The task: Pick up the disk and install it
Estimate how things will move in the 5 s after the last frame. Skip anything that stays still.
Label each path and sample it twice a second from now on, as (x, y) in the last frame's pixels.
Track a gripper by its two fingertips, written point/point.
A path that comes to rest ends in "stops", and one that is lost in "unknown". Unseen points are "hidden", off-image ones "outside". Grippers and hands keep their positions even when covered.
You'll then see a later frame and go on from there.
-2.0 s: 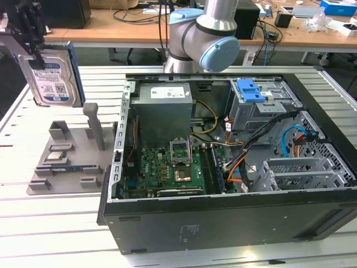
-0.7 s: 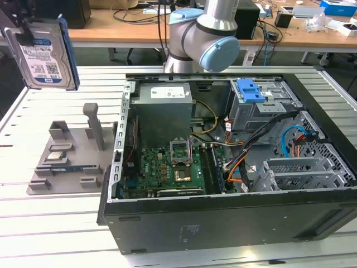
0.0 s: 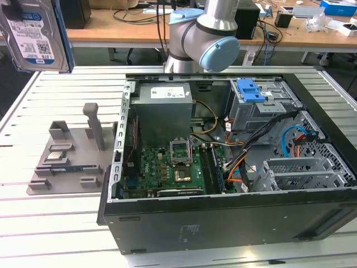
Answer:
hard disk in blue caddy: (34, 33) (31, 24) (28, 18) (28, 18) (37, 18) (48, 18) (61, 18) (75, 18) (90, 18) (106, 18) (118, 18)
gripper: (21, 15)/(15, 21) outside/(6, 2) outside outside outside outside outside outside outside outside outside

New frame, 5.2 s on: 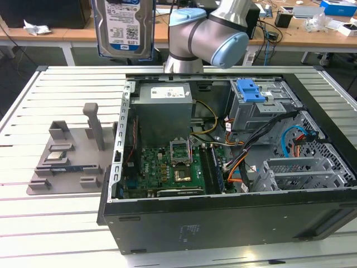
hard disk in blue caddy: (123, 18) (137, 18) (151, 18) (166, 18) (181, 18) (194, 18) (205, 18) (212, 18) stops
gripper: outside outside outside/(140, 0) outside/(157, 1) outside/(171, 1) outside/(186, 1) outside/(199, 2) outside/(209, 2) stops

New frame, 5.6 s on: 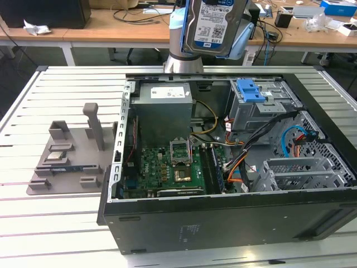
hard disk in blue caddy: (215, 17) (216, 19) (216, 21) (218, 22) (219, 23) (220, 26) (221, 27) (222, 29) (223, 31) (225, 34) (226, 36)
gripper: outside/(208, 1) outside/(209, 3) outside/(210, 5) (210, 0)/(211, 6) (211, 2)/(212, 8) (212, 3)/(213, 10) (212, 5)/(214, 11) (213, 6)/(215, 13) (214, 8)/(216, 15) (215, 10)/(217, 17) (217, 13)/(219, 20)

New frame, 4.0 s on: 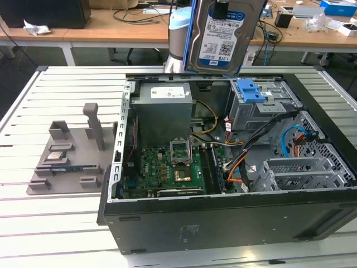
hard disk in blue caddy: (223, 31) (225, 34) (226, 36) (227, 39) (229, 42) (231, 46) (233, 49) (235, 53) (238, 58) (242, 64) (246, 71)
gripper: (214, 8)/(216, 15) (215, 10)/(217, 17) (217, 13)/(219, 20) (218, 16)/(220, 22) (220, 19)/(222, 26) (221, 21)/(223, 29) (223, 24)/(225, 32) (224, 28)/(227, 36) (227, 32)/(230, 40) (229, 38)/(233, 46) (233, 45)/(237, 55)

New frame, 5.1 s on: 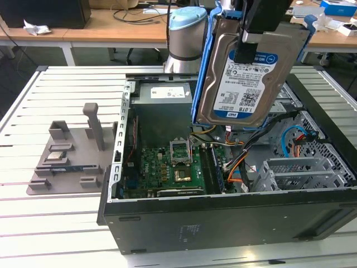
hard disk in blue caddy: (247, 73) (251, 79) (250, 76) (250, 76) (252, 81) (261, 83) (270, 85) (280, 88) (288, 93) (296, 98) (304, 103)
gripper: (234, 47)/(238, 57) (238, 54)/(242, 65) (238, 54)/(243, 65) (236, 49)/(240, 61) (238, 52)/(242, 65) (243, 57)/(248, 70) (261, 60)/(267, 73) (270, 64)/(278, 77) (273, 66)/(282, 80) (280, 74)/(290, 88) (293, 78)/(303, 92)

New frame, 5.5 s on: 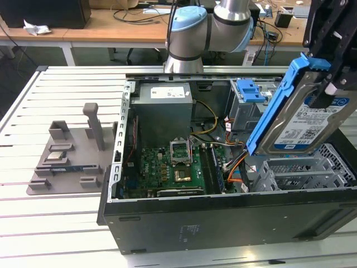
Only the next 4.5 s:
hard disk in blue caddy: (312, 109) (318, 114) (323, 119) (331, 122) (339, 123) (339, 123) (339, 123) (339, 123) (339, 124) (338, 125)
gripper: (303, 87)/(313, 101) (307, 94)/(318, 108) (315, 100)/(326, 114) (328, 101)/(339, 115) (331, 103)/(342, 117) stops

